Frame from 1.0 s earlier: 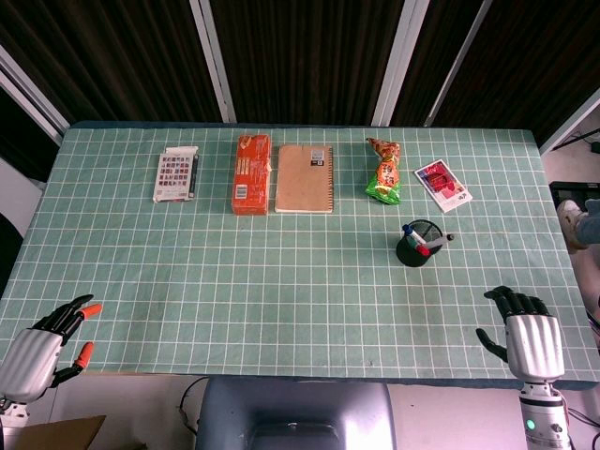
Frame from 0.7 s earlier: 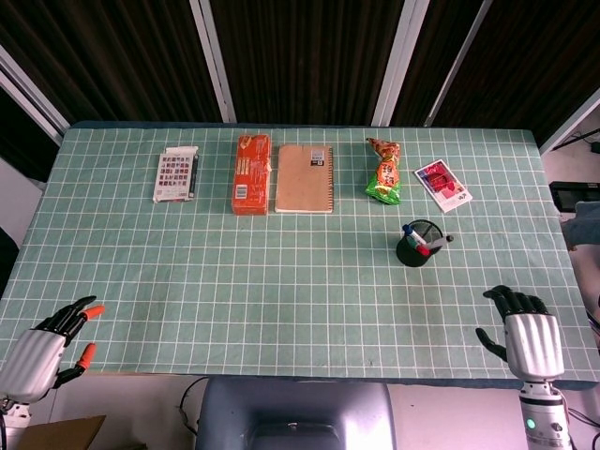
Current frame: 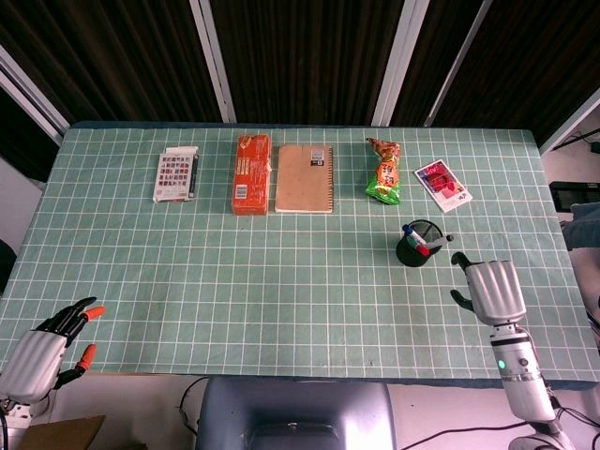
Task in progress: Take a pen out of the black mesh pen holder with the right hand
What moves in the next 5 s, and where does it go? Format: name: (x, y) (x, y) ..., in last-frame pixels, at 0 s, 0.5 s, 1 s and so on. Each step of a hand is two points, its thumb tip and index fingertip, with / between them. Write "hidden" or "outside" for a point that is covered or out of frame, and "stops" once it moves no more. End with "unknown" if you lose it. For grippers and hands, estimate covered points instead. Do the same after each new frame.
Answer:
teal marker with red cap: (417, 246) (417, 246) (417, 246) (417, 245) (418, 246) (420, 246) (421, 246) (418, 246) (409, 247) (361, 262) (330, 275)
right robot hand: (452, 292)/(453, 262) (431, 269)/(435, 251) (422, 260)/(421, 242) (420, 257)/(419, 241) (424, 256)/(424, 244) (425, 256)/(427, 245) (428, 256)/(429, 245) (425, 257)/(425, 246) (410, 262)/(411, 249) (369, 271)/(369, 260) (345, 276)/(344, 265)

